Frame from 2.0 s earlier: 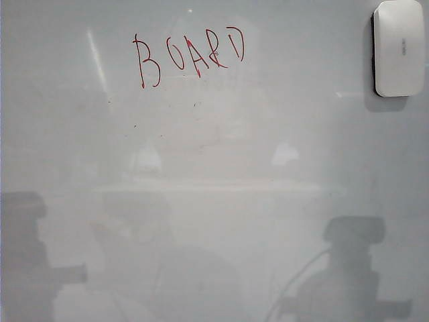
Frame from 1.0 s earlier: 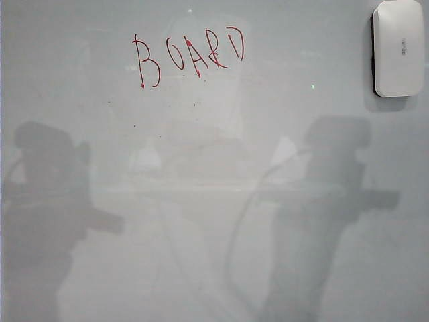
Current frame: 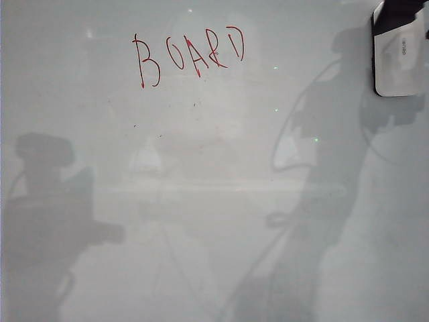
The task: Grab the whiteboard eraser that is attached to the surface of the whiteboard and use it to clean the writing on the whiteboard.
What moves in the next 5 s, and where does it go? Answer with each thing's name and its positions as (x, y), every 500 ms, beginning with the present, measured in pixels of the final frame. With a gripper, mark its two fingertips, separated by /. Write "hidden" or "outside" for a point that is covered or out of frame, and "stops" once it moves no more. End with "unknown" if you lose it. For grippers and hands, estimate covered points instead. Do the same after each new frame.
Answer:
white whiteboard eraser: (399, 48) (399, 48) (372, 52) (302, 43) (211, 65) (142, 73) (141, 53) (160, 73) (159, 63) (214, 25) (360, 2)
robot's right gripper: (385, 31)/outside (381, 42)/outside (388, 44)/(425, 43) (288, 20)/(327, 17) (207, 56)/(242, 51) (118, 78)/(154, 73) (144, 36)/(178, 26) (149, 99)/(179, 82) (115, 62)/(148, 51) (194, 14)/outside outside

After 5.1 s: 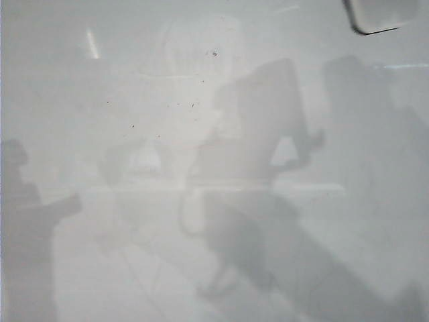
white whiteboard eraser: (377, 0) hidden (428, 59) hidden hidden hidden hidden (379, 46) (385, 46) stops
robot's right gripper: outside outside outside outside outside outside (391, 43)/outside (375, 42)/(415, 37) (371, 41)/(428, 35) outside outside

